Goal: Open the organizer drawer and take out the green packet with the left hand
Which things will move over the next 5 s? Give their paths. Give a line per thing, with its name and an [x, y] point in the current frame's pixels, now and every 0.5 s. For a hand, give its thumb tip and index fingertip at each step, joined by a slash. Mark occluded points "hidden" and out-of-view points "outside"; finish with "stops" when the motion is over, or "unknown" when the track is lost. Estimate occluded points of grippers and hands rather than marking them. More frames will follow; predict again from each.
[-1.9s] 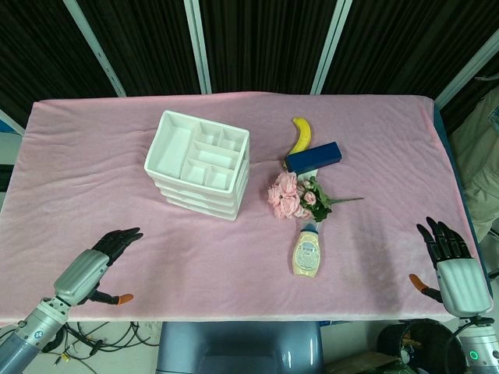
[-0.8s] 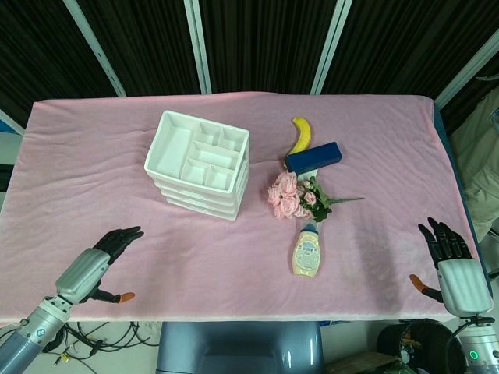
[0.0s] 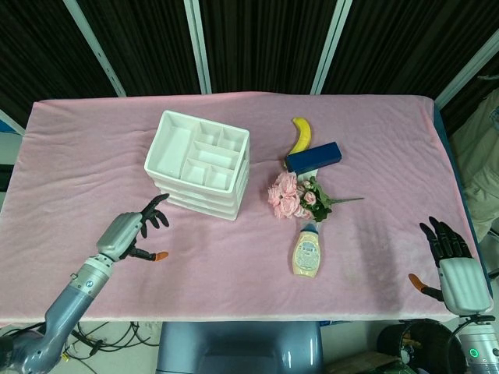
clear plastic drawer: [198, 166] [198, 166] [198, 166] [199, 166] [200, 167] [200, 172] [200, 175] stops
left robot hand: [168, 254]/[168, 195] [188, 235]/[189, 192] [200, 238]/[196, 194] [208, 236]/[206, 197] [211, 235]/[209, 197] [211, 240]/[213, 208] [203, 248]/[207, 221] [189, 246]/[195, 210] [165, 225]/[171, 190] [167, 226]/[172, 193] [169, 226]/[173, 204]

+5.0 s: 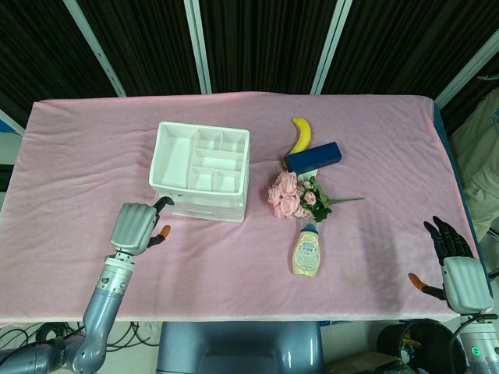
clear plastic drawer: [200, 178] [198, 190] [197, 202] [195, 213] [194, 217] stops
green packet: hidden [214, 199] [214, 206] [212, 217] [211, 221] stops
teal binder clip: [178, 191] [177, 199] [175, 209] [173, 218] [172, 222] [172, 223] [172, 223] hidden hidden hidden hidden
left robot hand: [169, 226]/[173, 204] [170, 229]/[172, 215] [169, 238]/[170, 225] [165, 247]/[167, 235] [165, 253]/[169, 224] [166, 251]/[171, 214] [173, 231]/[180, 205] [179, 227]/[198, 200] [187, 227]/[211, 204] [195, 226]/[220, 209] [200, 226]/[223, 213]

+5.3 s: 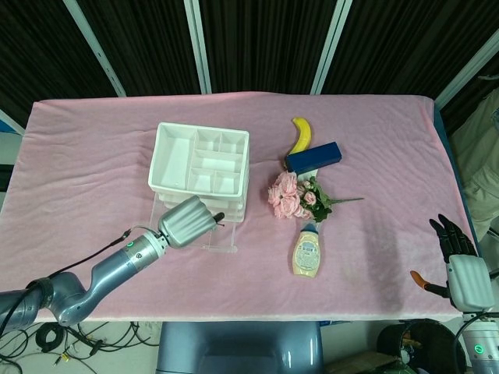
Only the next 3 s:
green packet: [211, 223] [205, 222] [202, 217] [181, 208] [104, 206] [108, 230] [115, 241]
left robot hand: [203, 227]/[223, 217] [202, 226]/[220, 217] [199, 222]/[219, 210] [176, 214]/[199, 197] [101, 215]/[115, 192] [107, 237]/[120, 216] [108, 243]/[122, 208]

